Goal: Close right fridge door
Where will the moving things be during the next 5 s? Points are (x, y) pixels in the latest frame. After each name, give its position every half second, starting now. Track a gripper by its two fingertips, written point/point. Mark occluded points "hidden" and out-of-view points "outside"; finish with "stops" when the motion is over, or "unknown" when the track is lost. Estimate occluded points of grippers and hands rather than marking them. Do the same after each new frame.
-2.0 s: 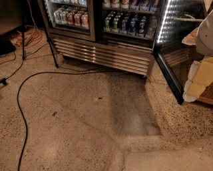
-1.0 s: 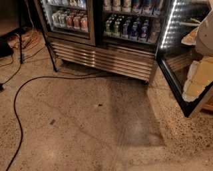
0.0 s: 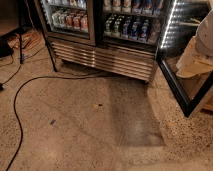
steel-framed glass fridge door: (189, 47) (186, 47) (178, 48) (164, 46) (128, 42) (132, 45) (137, 50) (140, 53) stops
robot gripper: (177, 66)/(177, 75) (176, 68)/(177, 72) (176, 68)/(176, 72) (177, 68)/(177, 72) (177, 68)/(178, 72) (177, 68)/(177, 72) (177, 68)/(178, 72) (178, 67)/(179, 70) (183, 64)/(185, 67) outside outside

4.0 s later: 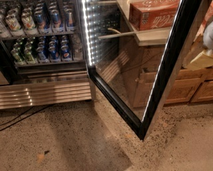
steel-framed glass fridge door: (140, 53) (140, 53) (140, 53) (140, 53) (140, 53) (140, 53) (140, 55) (139, 58) (139, 60) (118, 61) (104, 62)
robot gripper: (183, 64)/(185, 67) outside outside outside outside (194, 30)/(196, 33) (194, 33)/(196, 36) (194, 38)/(196, 41) (193, 42)/(196, 45) (188, 42)/(191, 45) (183, 41)/(186, 45)

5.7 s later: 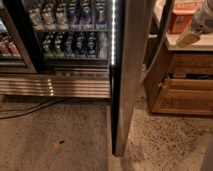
steel-framed glass fridge door: (130, 62) (160, 66) (172, 65) (175, 62) (178, 58) (186, 68) (188, 72) (190, 74) (191, 77) (193, 79) (194, 82)
robot gripper: (176, 43)/(179, 46) (175, 47)/(177, 50) (174, 49)/(177, 52) (175, 50)/(178, 53) (176, 52)/(179, 54) (175, 52)/(178, 55) (177, 52)/(180, 55) (179, 53)/(182, 56) (181, 54)/(184, 57) (184, 55)/(187, 58) (187, 57)/(190, 60)

